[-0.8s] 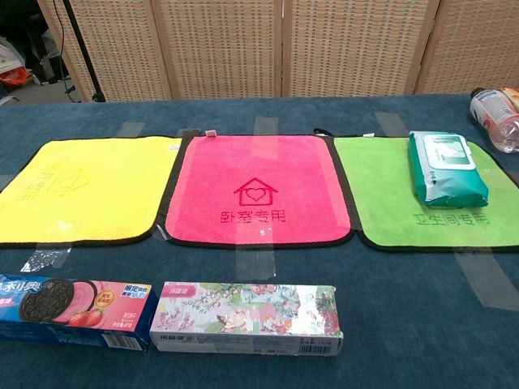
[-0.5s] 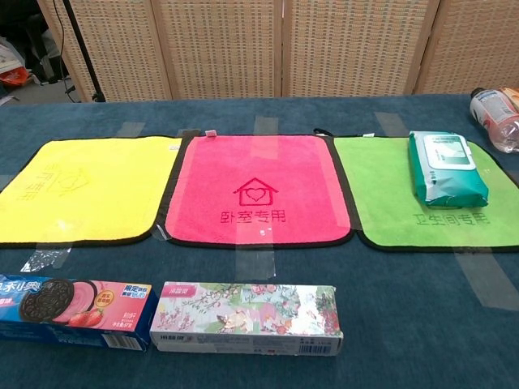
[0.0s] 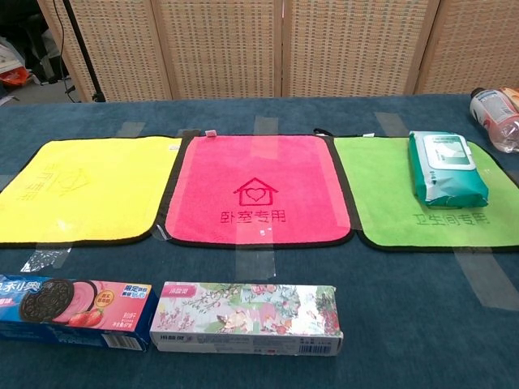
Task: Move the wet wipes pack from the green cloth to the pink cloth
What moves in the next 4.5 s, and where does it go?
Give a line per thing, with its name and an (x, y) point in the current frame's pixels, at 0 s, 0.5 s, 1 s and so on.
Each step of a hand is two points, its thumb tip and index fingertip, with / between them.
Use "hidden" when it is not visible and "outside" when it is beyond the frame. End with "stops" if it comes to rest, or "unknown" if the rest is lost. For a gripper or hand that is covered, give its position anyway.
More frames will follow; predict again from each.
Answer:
teal wet wipes pack: (447, 169) (447, 169) (447, 169) (442, 169) (413, 173) (349, 178) (299, 180) (258, 183) (238, 186) (238, 186)
five-fingered robot hand: outside (515, 130)/(475, 93) (512, 147)/(470, 116) (500, 162)/(458, 136) (445, 170)/(411, 142) (378, 175)/(344, 149) (326, 176)/(292, 151) (285, 180)/(250, 155) (259, 165)/(225, 132) (302, 100)/(288, 10)

